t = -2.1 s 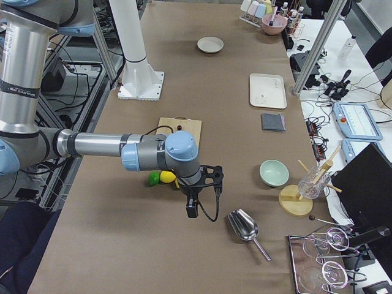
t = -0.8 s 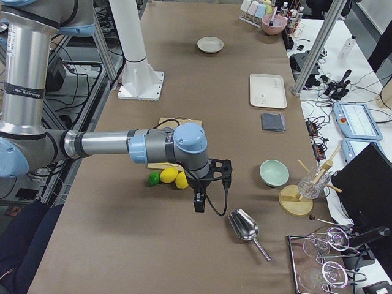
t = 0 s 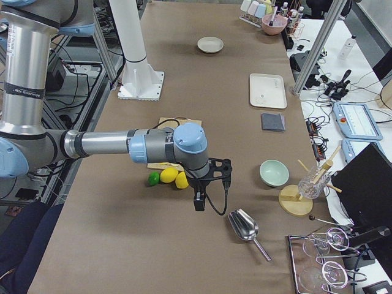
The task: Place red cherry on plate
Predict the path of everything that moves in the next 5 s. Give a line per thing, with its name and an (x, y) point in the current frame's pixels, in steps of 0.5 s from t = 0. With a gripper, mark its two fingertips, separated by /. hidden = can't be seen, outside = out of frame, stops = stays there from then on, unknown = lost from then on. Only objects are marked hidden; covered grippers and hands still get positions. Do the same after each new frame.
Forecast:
cream round plate: (210, 45) (210, 45) (210, 45) (210, 45) (210, 45) (211, 45) (212, 46) (215, 49) (219, 57) (223, 66) (223, 75)
robot's left gripper: outside outside (225, 9)/(224, 12) (221, 30)/(219, 33) (218, 37)/(216, 40) (216, 39)/(215, 41) (215, 40)/(215, 41) (216, 40)/(216, 40) (226, 36)/(226, 36) (230, 48)/(230, 48) (221, 68)/(221, 68)

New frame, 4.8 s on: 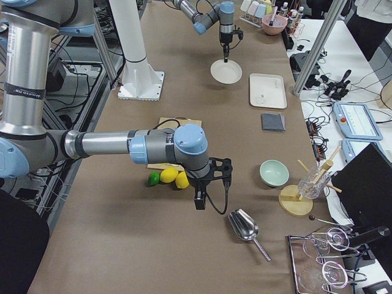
cream round plate: (226, 72) (217, 81) (213, 85) stops
robot's left gripper: (225, 63)/(225, 63) (214, 76)/(214, 76) (213, 76)/(213, 76) (214, 72)/(214, 75) (220, 49)/(220, 53) (223, 22)/(222, 25) (217, 6)/(214, 10) outside/(212, 5) stops
robot's right gripper: (205, 184)/(203, 207) (204, 184)/(203, 207) (204, 185)/(202, 207) (204, 185)/(202, 208) (204, 184)/(202, 207) (204, 182)/(202, 205) (203, 183)/(202, 205) (202, 185)/(201, 208) (202, 185)/(200, 208) (204, 179)/(203, 201) (213, 145)/(212, 166)

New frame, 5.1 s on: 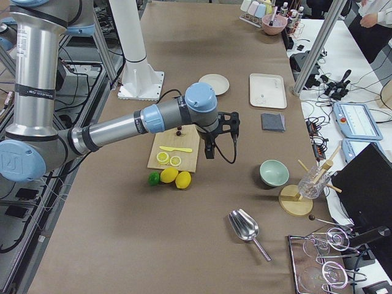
robot's right gripper: (213, 136)/(212, 156) (203, 119)/(207, 138) (195, 116)/(199, 133) (190, 121)/(194, 137) (187, 121)/(189, 136) (184, 126)/(185, 141) (181, 126)/(181, 141) (179, 126)/(179, 141) (179, 127)/(179, 141) (179, 131)/(179, 138) (180, 131)/(180, 135)

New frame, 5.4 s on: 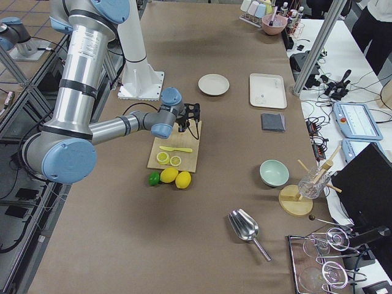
dark red cherry pair: (183, 129) (189, 108) (195, 87) (201, 71) (205, 73) (210, 75) (212, 81) (212, 88) hidden hidden (212, 88)
robot's right gripper: (185, 125)/(185, 129) (197, 97)/(197, 101) (198, 72)/(198, 75) (200, 70)/(199, 73) (206, 75)/(205, 78) (209, 77)/(208, 79) (212, 75)/(211, 78) (213, 77)/(212, 84) (215, 86)/(214, 98) (217, 106)/(217, 119) (212, 138)/(213, 154)

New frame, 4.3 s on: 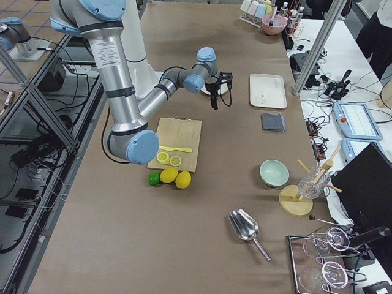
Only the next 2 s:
robot's right gripper: (217, 98)/(216, 110) (216, 122)/(217, 137) (205, 162)/(205, 181) (195, 188)/(192, 209) (192, 196)/(189, 218)

